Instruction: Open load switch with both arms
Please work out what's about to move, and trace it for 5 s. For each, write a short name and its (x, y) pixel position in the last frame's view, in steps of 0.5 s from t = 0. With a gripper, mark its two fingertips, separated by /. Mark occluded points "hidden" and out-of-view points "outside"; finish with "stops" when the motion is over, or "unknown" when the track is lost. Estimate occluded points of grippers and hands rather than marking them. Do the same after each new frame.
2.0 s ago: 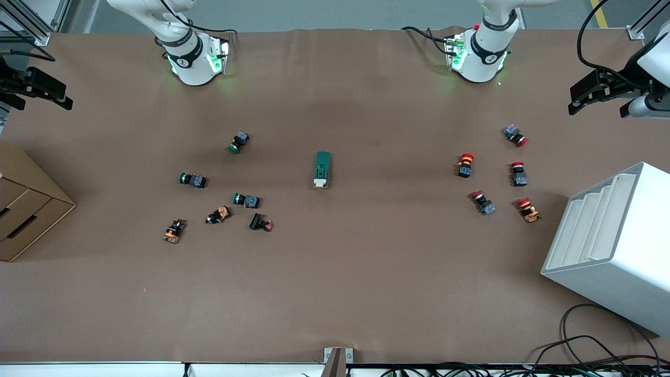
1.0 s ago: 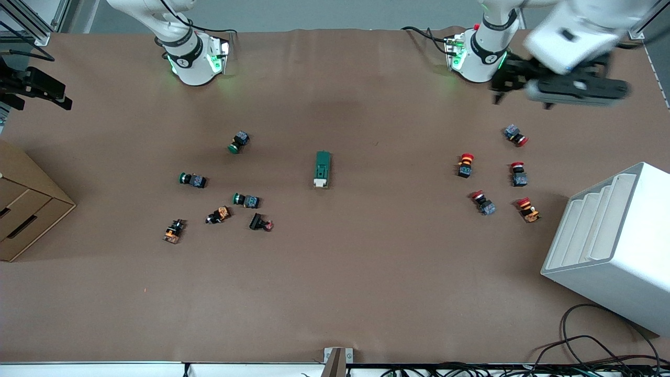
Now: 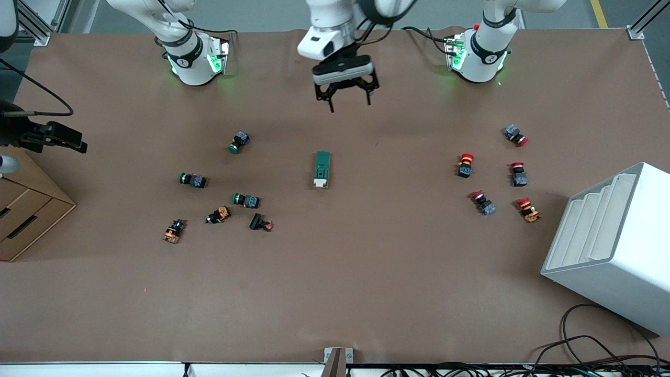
robot's left gripper: (335, 110)/(368, 104) (320, 127)/(348, 120) (312, 139)/(339, 136) (313, 148)/(339, 146) (313, 153)/(339, 152) stops
robot's right gripper: (44, 149)/(85, 149) (105, 157)/(140, 170) (202, 170)/(228, 192) (259, 175)/(274, 202) (294, 174)/(301, 201) (309, 164)/(315, 191) (314, 159)/(320, 185) (313, 148)/(320, 175) (313, 138)/(321, 164) (315, 132)/(323, 158) (314, 131)/(322, 156)

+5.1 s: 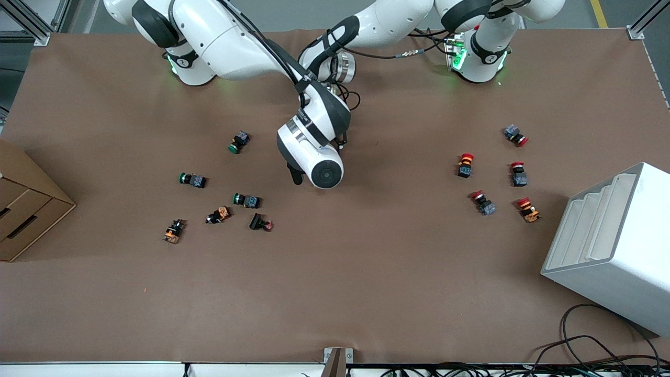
robot's left gripper: (312, 157)/(337, 157) (312, 157)/(337, 157) (311, 157)/(337, 157) (308, 160)/(333, 158) (301, 165)/(328, 157) (317, 167)/(349, 156) (367, 174)/(404, 160) (458, 166)/(500, 155) (531, 135)/(578, 130) (549, 117)/(596, 118) (551, 106)/(596, 106)
robot's right gripper: (314, 131)/(322, 156) (314, 131)/(322, 156) (302, 142)/(314, 167) (231, 180)/(256, 200) (141, 202)/(175, 210) (68, 209)/(105, 208) (53, 202)/(94, 200) (56, 201)/(97, 198) (57, 186)/(99, 183) (58, 171)/(100, 168) (53, 146)/(96, 144)

